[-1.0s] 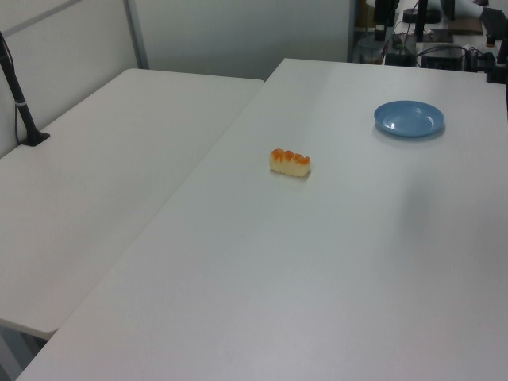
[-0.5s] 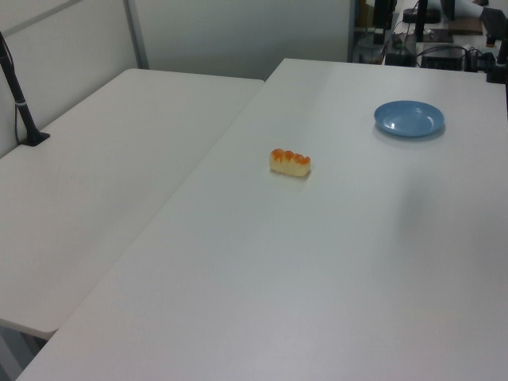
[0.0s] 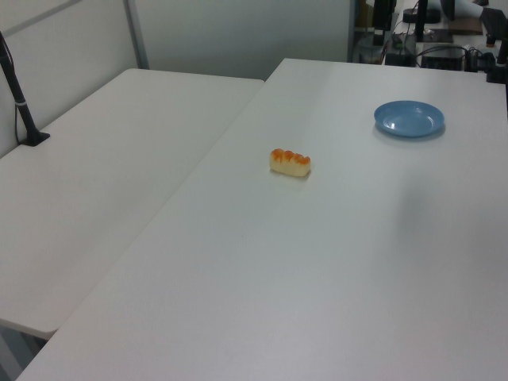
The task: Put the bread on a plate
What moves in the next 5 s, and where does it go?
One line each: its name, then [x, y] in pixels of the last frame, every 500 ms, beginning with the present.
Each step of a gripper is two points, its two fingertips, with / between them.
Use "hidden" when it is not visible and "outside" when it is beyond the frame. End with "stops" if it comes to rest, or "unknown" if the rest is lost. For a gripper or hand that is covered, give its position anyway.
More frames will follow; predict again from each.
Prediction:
yellow bread with orange crust: [290, 163] [290, 163] [290, 163] [290, 163] [290, 163] [290, 163] [290, 163] [290, 163] [290, 163] [288, 164] [288, 134]
gripper: [385, 31]/[378, 45] [379, 42]/[372, 57] [378, 44]/[371, 59] [373, 48]/[366, 63] [344, 78]/[333, 92] [317, 117]/[303, 131] [302, 130]/[288, 146] [300, 142]/[286, 159] [299, 151]/[286, 169] [295, 163]/[287, 172] [294, 133]/[287, 140]

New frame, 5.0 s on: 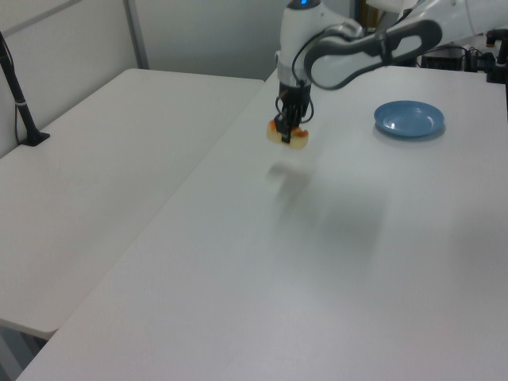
yellow bread with orange crust: [287, 135] [334, 72] [375, 57] [395, 73] [406, 97] [408, 109] [406, 118] stops
gripper: [294, 134]/[287, 141] [339, 73]/[332, 80] [378, 55]/[372, 61] [404, 71]/[399, 77] [412, 99]/[407, 105] [413, 109]/[408, 116] [416, 103]/[405, 116] [419, 52]/[405, 62] [382, 37]/[365, 47] [371, 39]/[361, 52] [373, 41]/[365, 55]

